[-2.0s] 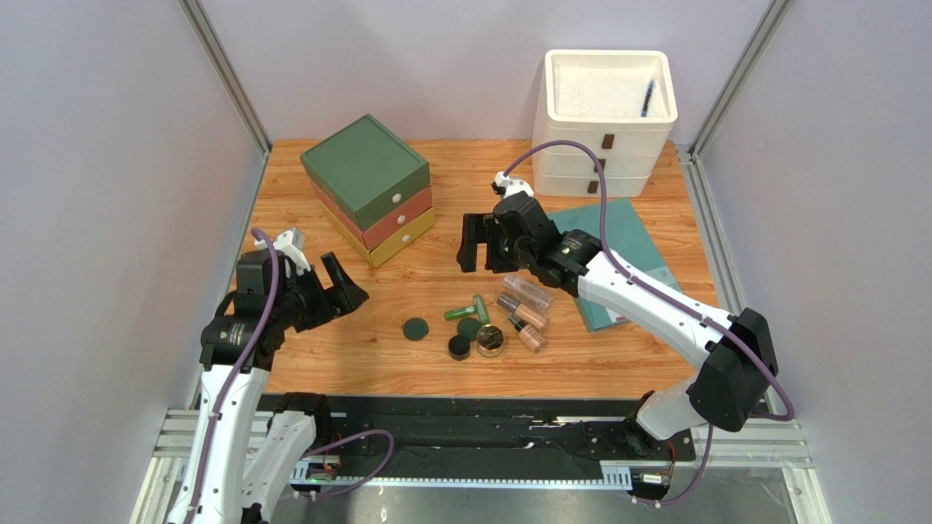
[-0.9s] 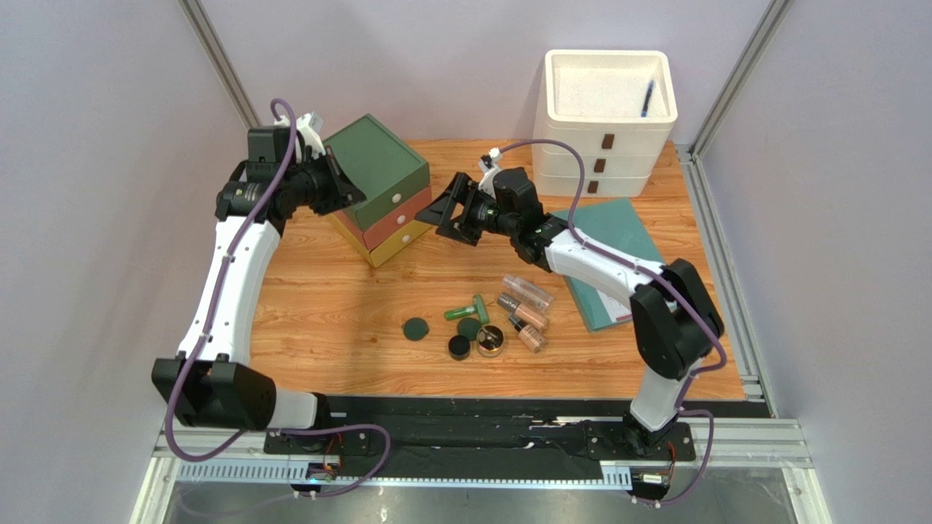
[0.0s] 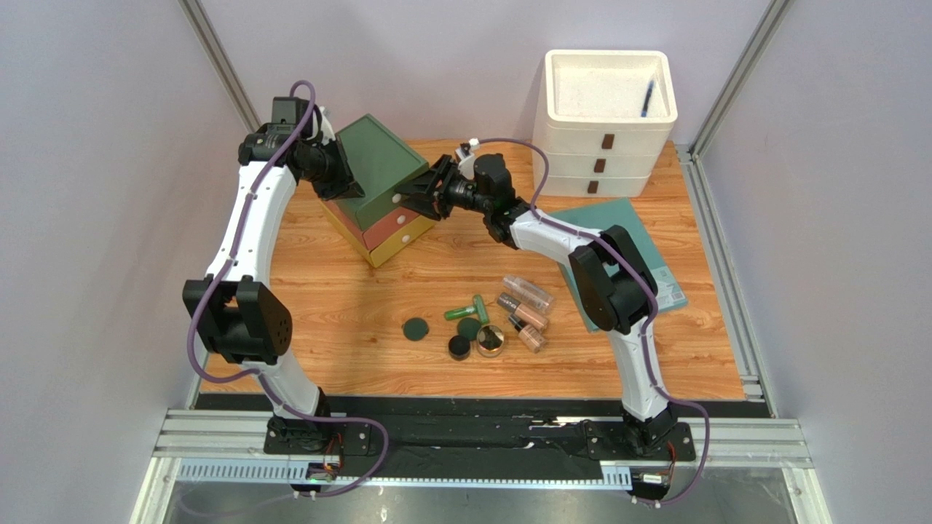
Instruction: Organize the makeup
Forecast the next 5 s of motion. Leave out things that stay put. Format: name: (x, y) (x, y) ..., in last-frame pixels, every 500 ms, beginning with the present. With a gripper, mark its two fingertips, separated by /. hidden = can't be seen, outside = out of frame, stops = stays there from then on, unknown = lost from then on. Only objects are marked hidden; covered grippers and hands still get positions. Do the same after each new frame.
green top drawer: (368, 175) (368, 175) (367, 172) (367, 172) (367, 172) (367, 172) (367, 172) (367, 172) (367, 172) (372, 175) (390, 194)
robot's right gripper: (396, 189)/(401, 202) (394, 199)/(399, 210) (393, 197)/(397, 207) (399, 184)/(403, 195) (403, 184)/(406, 196) (401, 187)/(403, 198) (397, 186)/(400, 196) (395, 188)/(397, 198) (394, 192)/(394, 196) (395, 195)/(396, 198) (414, 214)/(415, 218)

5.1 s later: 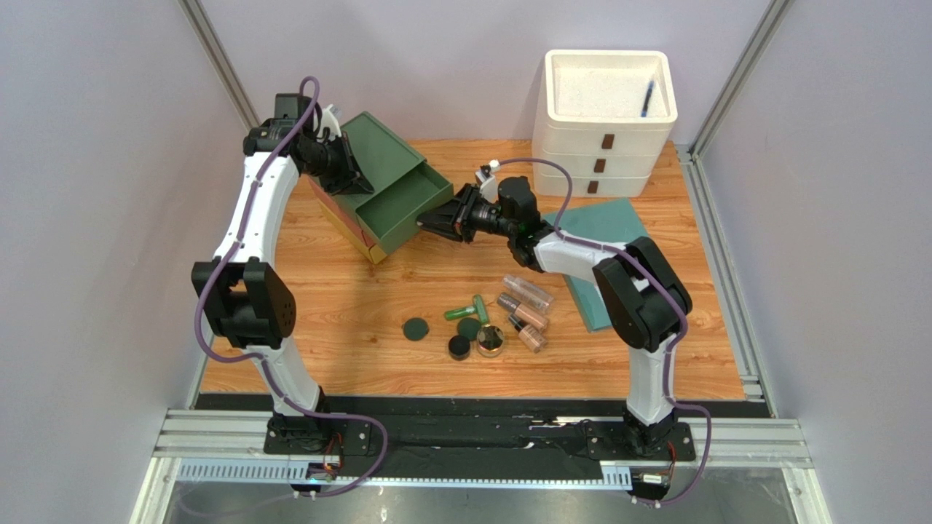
clear plastic bottle: (527, 291) (527, 291) (527, 291) (527, 291) (531, 286) (528, 249) (466, 170) (406, 181) (401, 190) (395, 224) (403, 223)
robot's right gripper: (419, 221)/(420, 224) (430, 239)/(448, 250) (490, 277)/(523, 274) (513, 298)/(545, 290) (530, 291)/(540, 289) (516, 226)/(530, 224) (438, 179)/(452, 176) (396, 187)/(409, 185) (384, 192)/(415, 189) (411, 196)/(448, 188) (475, 283)/(509, 269)

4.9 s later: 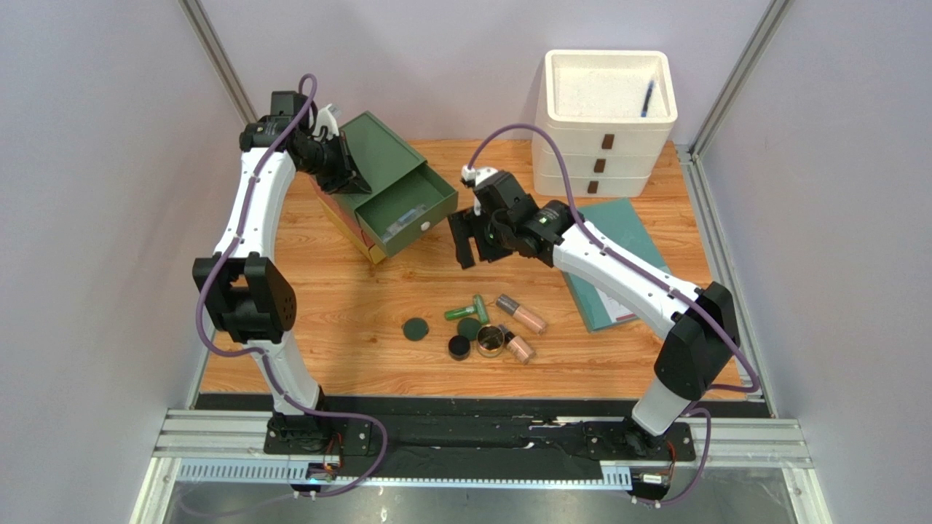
long beige foundation tube with grey cap: (521, 313) (526, 310) (527, 299) (523, 251) (477, 179) (405, 182) (383, 198) (384, 222) stops
robot's right gripper: (459, 259)/(494, 247) (508, 313)/(540, 297) (524, 304)/(531, 301) (520, 252)/(529, 249) (457, 175)/(466, 174) (392, 182)/(401, 183) (379, 188)/(410, 191) (414, 196)/(448, 193) (508, 328)/(540, 316) (511, 351)/(540, 338) (526, 353)/(533, 349)

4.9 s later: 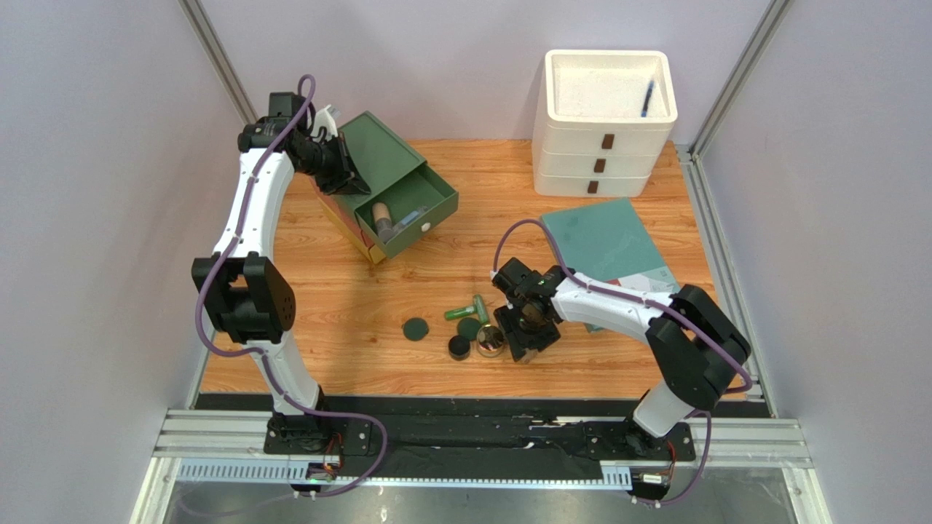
short beige foundation bottle with black pump: (521, 344) (524, 306) (452, 205) (402, 196) (391, 208) (395, 215) hidden hidden hidden (430, 192) (428, 191)
robot's right gripper: (518, 358)/(535, 351) (530, 339)/(540, 334) (456, 233)/(467, 229) (393, 215)/(403, 213) (380, 211)/(412, 209) (388, 209)/(389, 209) (387, 226)/(389, 226) (407, 208)/(411, 208) (396, 197)/(423, 196) (433, 218)/(433, 218) (437, 242)/(437, 242)

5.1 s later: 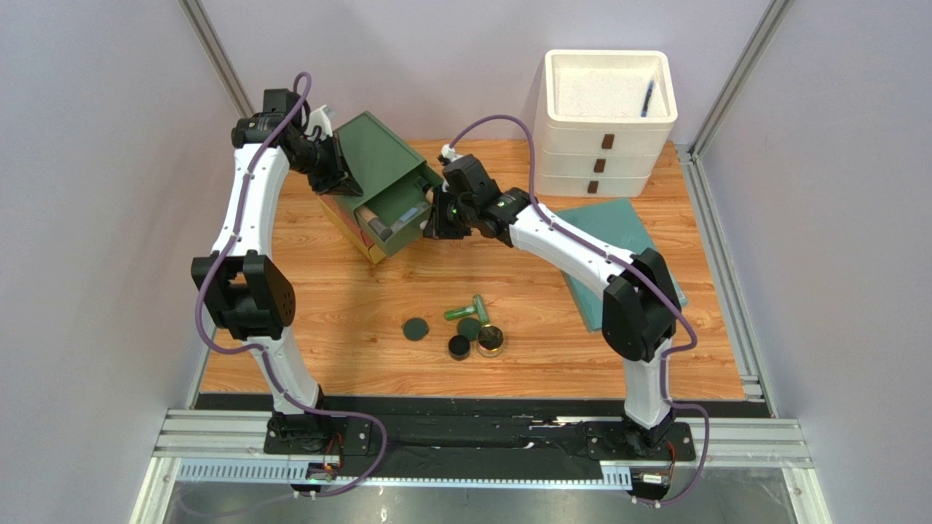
green top drawer: (395, 199) (377, 182) (369, 173) stops
robot's right gripper: (426, 234)/(426, 234) (399, 203)/(399, 203) (387, 209)/(394, 210) (397, 230)/(417, 237) (408, 216)/(416, 229) (403, 217)/(408, 229) (399, 214)/(403, 225) (397, 212)/(400, 220) (397, 214)/(398, 216) (410, 227)/(410, 227) (407, 216)/(410, 225)

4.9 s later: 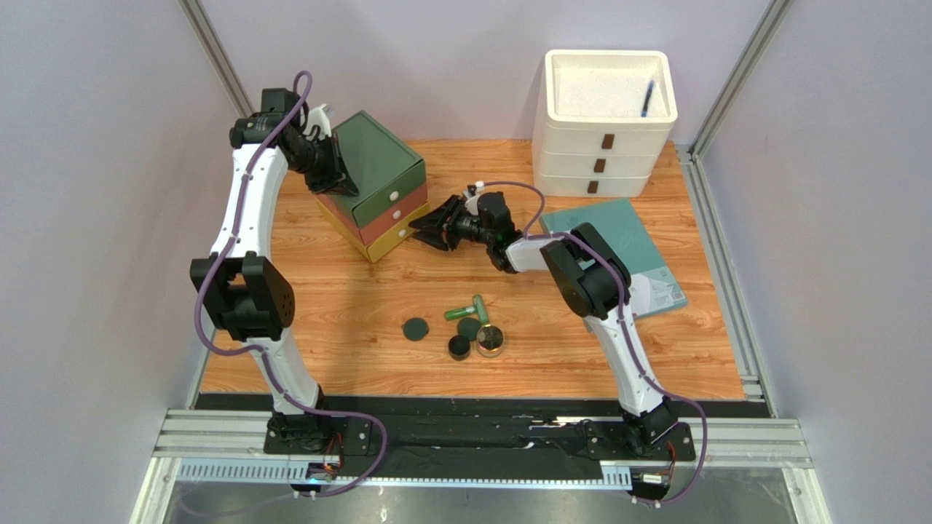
red middle drawer: (370, 192) (370, 192) (370, 192) (368, 192) (368, 192) (384, 206) (396, 215) stops
robot's right gripper: (410, 224)/(413, 233) (403, 205)/(405, 214) (399, 206)/(402, 214) (392, 211)/(394, 218) (392, 211)/(393, 215) (403, 218)/(404, 222) (417, 236)/(419, 240) (431, 246)/(451, 253) (469, 305)/(502, 298) (478, 352)/(510, 333) (488, 347)/(508, 336)

